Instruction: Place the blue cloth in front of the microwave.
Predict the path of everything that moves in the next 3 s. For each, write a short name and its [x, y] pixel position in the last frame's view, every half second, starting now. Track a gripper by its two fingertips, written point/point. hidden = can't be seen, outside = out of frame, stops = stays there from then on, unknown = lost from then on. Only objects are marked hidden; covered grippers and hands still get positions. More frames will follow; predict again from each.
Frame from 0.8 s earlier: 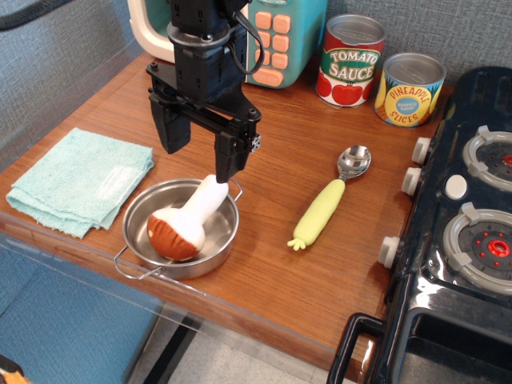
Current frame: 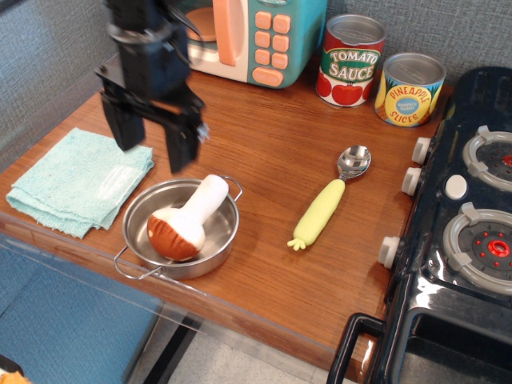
light blue folded cloth: [81, 182] [81, 182] [81, 178] [95, 144] [130, 113] [164, 96] [179, 105]
black robot gripper: [129, 148]/[178, 172] [53, 157]/[100, 182] [35, 177]/[80, 200] [53, 156]/[94, 173] [92, 121]/[129, 136] [129, 99]/[164, 114] [145, 104]/[185, 122]

